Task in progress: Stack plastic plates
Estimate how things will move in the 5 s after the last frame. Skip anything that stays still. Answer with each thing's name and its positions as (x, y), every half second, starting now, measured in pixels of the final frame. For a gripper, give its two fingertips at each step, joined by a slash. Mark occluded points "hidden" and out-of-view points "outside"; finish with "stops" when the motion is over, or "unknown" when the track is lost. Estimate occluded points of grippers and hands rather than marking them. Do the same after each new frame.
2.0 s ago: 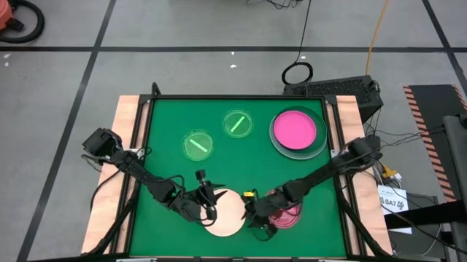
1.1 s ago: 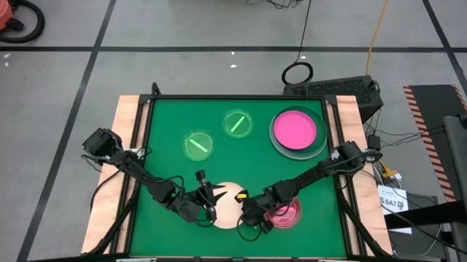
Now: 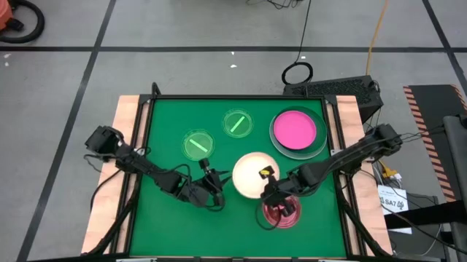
cream plastic plate: (256, 175) (261, 157) (274, 139) (285, 135) (296, 131) (303, 129) (302, 126) stops
robot's left gripper: (230, 172)/(231, 177) (234, 164)/(236, 169) (219, 150)/(220, 153) (218, 144)/(220, 148) (218, 146)/(220, 150) stops
robot's right gripper: (264, 195)/(264, 195) (268, 178)/(268, 177) (275, 159)/(275, 159) (283, 144)/(283, 143) (289, 142)/(289, 142) (291, 141)/(292, 141) (287, 138)/(287, 138) (288, 135)/(288, 134) (287, 136)/(289, 133) (284, 144)/(287, 139) (283, 179)/(283, 172)

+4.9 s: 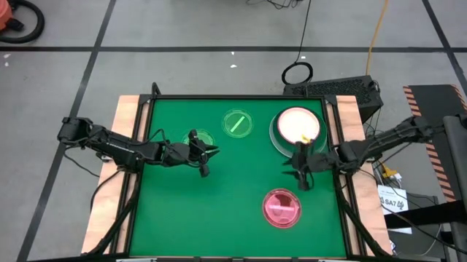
translucent pink plate: (282, 208) (282, 208) (282, 208) (282, 208) (283, 206) (283, 202) (280, 196) (281, 179) (288, 155) (294, 146) (299, 137)
robot's left gripper: (219, 148)/(220, 151) (219, 157)/(220, 161) (223, 160)/(224, 164) (224, 159)/(225, 162) (224, 159)/(225, 162) (224, 159)/(225, 162) (224, 159)/(225, 162) (224, 159)/(225, 162) (224, 159)/(224, 162) (224, 159)/(224, 162) (223, 155)/(224, 158)
robot's right gripper: (282, 172)/(282, 165) (294, 205)/(291, 198) (297, 226)/(295, 220) (297, 226)/(295, 221) (296, 222)/(295, 220) (294, 220)/(294, 220) (290, 214)/(290, 213) (287, 195)/(287, 195) (289, 169)/(289, 169) (292, 156)/(292, 156) (296, 151)/(296, 151)

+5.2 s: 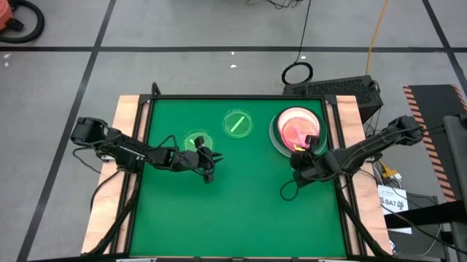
robot's left gripper: (222, 155)/(223, 159) (222, 157)/(223, 160) (222, 160)/(223, 163) (222, 157)/(223, 160) (222, 156)/(223, 160) (221, 156)/(222, 160) (218, 152)/(219, 155) (216, 151)/(219, 157) (210, 147)/(213, 153) (209, 150)/(212, 156) (207, 153)/(210, 159)
robot's right gripper: (296, 150)/(296, 150) (296, 147)/(296, 147) (293, 142)/(293, 142) (294, 138)/(294, 138) (293, 137)/(294, 136) (290, 138)/(292, 135) (286, 152)/(287, 148) (278, 169)/(279, 165) (274, 175)/(274, 171) stops

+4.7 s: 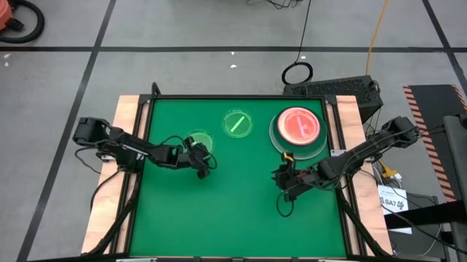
translucent green plate: (198, 145) (198, 145) (198, 143) (211, 142) (225, 140) (241, 147) (247, 156) (248, 161) (248, 165) stops
robot's left gripper: (208, 152)/(211, 159) (206, 153)/(209, 159) (208, 155)/(208, 155) (216, 155)/(216, 155) (229, 155)/(229, 155) (242, 163)/(242, 163) (241, 172)/(241, 172) (241, 177)/(241, 177) (240, 181)/(240, 181) (240, 181)/(240, 181) (244, 176)/(242, 181)

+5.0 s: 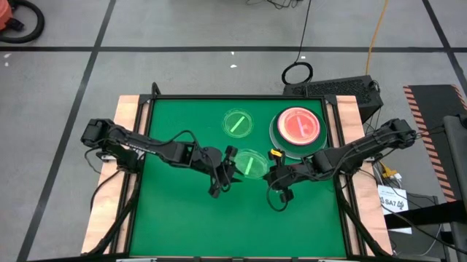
translucent green plate: (250, 164) (255, 160) (267, 149) (279, 139) (287, 134) (294, 129) (299, 127) stops
robot's left gripper: (244, 176)/(242, 181) (250, 163)/(247, 175) (247, 145)/(248, 158) (241, 145)/(244, 156) (243, 146)/(245, 156) (243, 145)/(245, 156) (243, 145)/(245, 156) (242, 146)/(245, 157) (242, 146)/(244, 157) (240, 145)/(241, 156) (238, 137)/(239, 145)
robot's right gripper: (263, 177)/(263, 177) (264, 176)/(264, 176) (274, 162)/(274, 162) (285, 149)/(285, 149) (295, 142)/(295, 142) (299, 140)/(299, 140) (298, 138)/(299, 136) (290, 141)/(293, 137) (277, 163)/(278, 157) (276, 175)/(277, 169) (275, 176)/(276, 171)

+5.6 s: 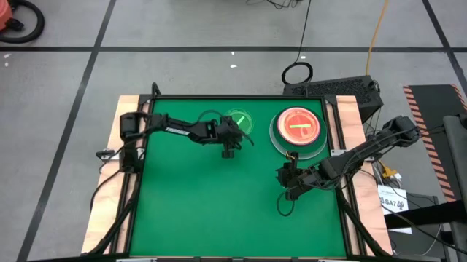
translucent green plate: (238, 123) (237, 126) (237, 128) (242, 140) (248, 152) (250, 157) (252, 158) (253, 159) (255, 158) (259, 155) (265, 153)
robot's left gripper: (237, 134)/(237, 141) (235, 136)/(235, 140) (236, 138)/(236, 138) (241, 152)/(241, 152) (244, 167)/(244, 167) (243, 172)/(243, 172) (246, 173)/(246, 173) (246, 173)/(246, 173) (253, 168)/(251, 173) (255, 160)/(254, 169) (243, 150)/(244, 159)
robot's right gripper: (275, 176)/(275, 171) (275, 176)/(275, 171) (274, 177)/(275, 171) (267, 173)/(267, 168) (266, 171)/(265, 166) (266, 171)/(264, 167) (265, 171)/(264, 170) (264, 170)/(264, 170) (265, 170)/(264, 170) (268, 166)/(268, 166) (277, 165)/(277, 165)

